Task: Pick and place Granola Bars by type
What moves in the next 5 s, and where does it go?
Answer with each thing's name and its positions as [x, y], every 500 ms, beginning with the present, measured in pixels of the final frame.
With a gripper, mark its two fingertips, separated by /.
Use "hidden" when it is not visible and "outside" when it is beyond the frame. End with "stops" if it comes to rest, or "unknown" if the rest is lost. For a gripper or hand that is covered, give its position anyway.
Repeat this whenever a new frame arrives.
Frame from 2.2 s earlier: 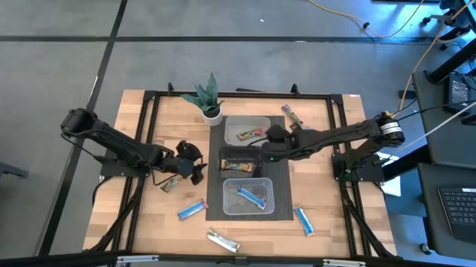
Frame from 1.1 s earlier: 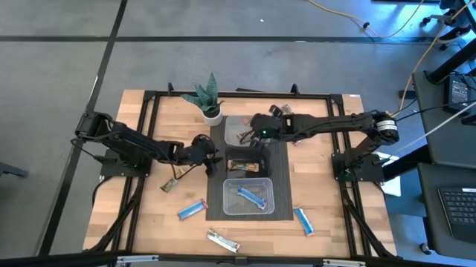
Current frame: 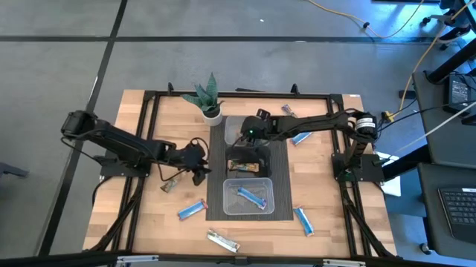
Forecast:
blue granola bar: [193, 209] [193, 209] [193, 209] [193, 209] [193, 209] [193, 209] [197, 204] [213, 177] [230, 150] [242, 134] [247, 136]
robot's left gripper: [208, 164]/[211, 171] [206, 167]/[207, 175] [199, 187]/[200, 196] [193, 205]/[195, 214] [192, 206]/[194, 215] [192, 206]/[194, 215] [192, 207]/[193, 212] [203, 192]/[203, 197] [224, 147]/[225, 152] [245, 133]/[245, 138] [248, 135]/[248, 140]
robot's right gripper: [248, 134]/[250, 127] [262, 141]/[266, 132] [277, 148]/[281, 139] [277, 149]/[281, 141] [277, 149]/[281, 141] [277, 149]/[281, 141] [277, 149]/[281, 141] [277, 151]/[281, 143] [283, 163]/[287, 156] [294, 171]/[299, 165] [293, 186]/[299, 181]

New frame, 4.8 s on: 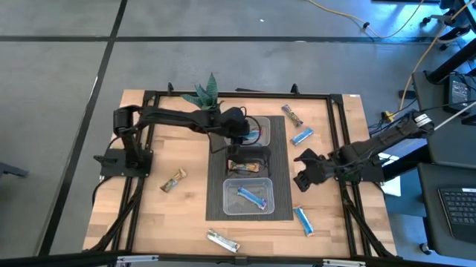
blue granola bar: [303, 221] [303, 221] [303, 221] [303, 221] [303, 221] [306, 221] [307, 220] [301, 203] [297, 190] hidden hidden
robot's left gripper: [247, 135]/[247, 139] [248, 136]/[248, 140] [247, 135]/[248, 141] [249, 129]/[250, 138] [244, 137]/[243, 146] [234, 143]/[234, 153] [221, 152]/[221, 161] [208, 157]/[210, 166] [201, 163]/[203, 171] [194, 168]/[196, 176] [189, 171]/[192, 178]
robot's right gripper: [294, 180]/[300, 175] [291, 194]/[297, 188] [304, 216]/[311, 209] [298, 219]/[305, 213] [297, 215]/[304, 209] [299, 216]/[305, 210] [301, 214]/[305, 210] [302, 207]/[305, 203] [279, 172]/[282, 168] [254, 154]/[255, 148] [247, 157]/[248, 152]

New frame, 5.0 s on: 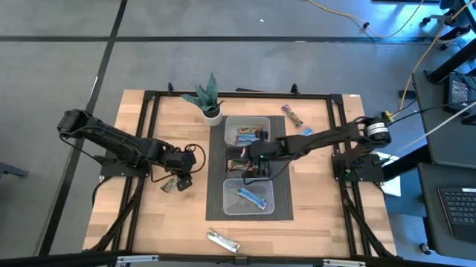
tan granola bar: [173, 180] [173, 180] [173, 180] [173, 180] [173, 180] [173, 180] [173, 180] hidden [219, 154] [240, 152] [245, 158]
robot's left gripper: [189, 171]/[192, 178] [190, 172]/[193, 180] [189, 173]/[192, 183] [170, 169]/[177, 179] [170, 174]/[177, 184] [170, 175]/[177, 185] [171, 178]/[176, 185] [182, 180]/[184, 184] [219, 153]/[221, 159] [245, 148]/[246, 153] [244, 157]/[244, 162]
robot's right gripper: [247, 157]/[248, 152] [247, 159]/[248, 152] [261, 157]/[262, 146] [278, 154]/[281, 144] [278, 155]/[281, 145] [278, 155]/[281, 145] [278, 155]/[280, 145] [278, 155]/[281, 145] [284, 153]/[288, 144] [292, 148]/[297, 140] [291, 148]/[294, 139]

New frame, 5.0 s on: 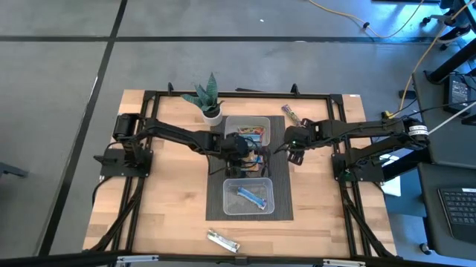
blue granola bar: hidden hidden hidden hidden [302, 136] [302, 136] [302, 136] [302, 136] [301, 136] [300, 136] [290, 131]
robot's left gripper: [244, 157]/[244, 162] [244, 157]/[244, 162] [245, 156]/[245, 163] [240, 151]/[240, 160] [226, 144]/[227, 153] [221, 147]/[222, 157] stops
robot's right gripper: [291, 148]/[294, 139] [286, 148]/[292, 140] [286, 148]/[292, 141] [288, 146]/[295, 140] [297, 129]/[306, 127] [297, 131]/[306, 132] [299, 135]/[308, 136] [297, 138]/[307, 138] [295, 145]/[304, 142] [297, 144]/[301, 142] [289, 134]/[292, 132]

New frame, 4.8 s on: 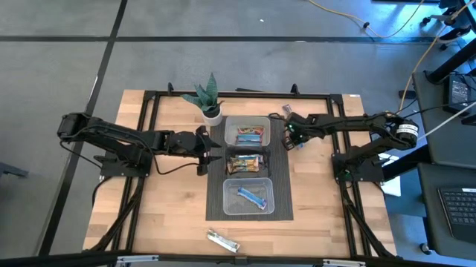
blue granola bar: [298, 135] [278, 125] [260, 118] [257, 125] [256, 129] [254, 133] stops
robot's right gripper: [293, 140]/[296, 138] [275, 120]/[277, 118] [256, 122]/[257, 119] [253, 128]/[255, 125] [253, 131]/[254, 128] [252, 129]/[256, 121] [283, 112]/[290, 105] [287, 109]/[294, 104] [290, 114]/[297, 109] [290, 121]/[297, 116] [288, 122]/[295, 117]

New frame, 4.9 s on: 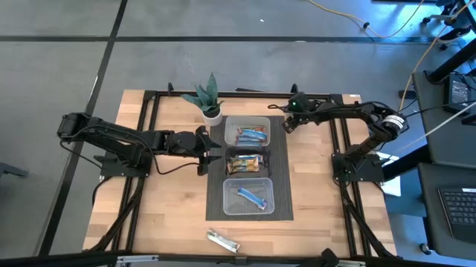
purple and yellow granola bar: [292, 116] [293, 116] [294, 116] [274, 146] [261, 176] [252, 189] [246, 200] [243, 205] stops
robot's left gripper: [221, 147]/[222, 157] [221, 147]/[222, 157] [221, 147]/[222, 157] [221, 148]/[222, 157] [221, 155]/[222, 163] [226, 169]/[223, 179] [219, 185]/[216, 196] [221, 209]/[217, 219] [224, 235]/[219, 245] [221, 235]/[218, 245] [218, 233]/[216, 240]
robot's right gripper: [289, 121]/[295, 116] [289, 122]/[293, 119] [292, 117]/[295, 115] [273, 149]/[273, 146] [265, 184]/[264, 180] [256, 193]/[256, 189] [252, 201]/[252, 195] [259, 193]/[260, 183] [264, 194]/[265, 185] [266, 198]/[267, 188] [267, 200]/[268, 191]

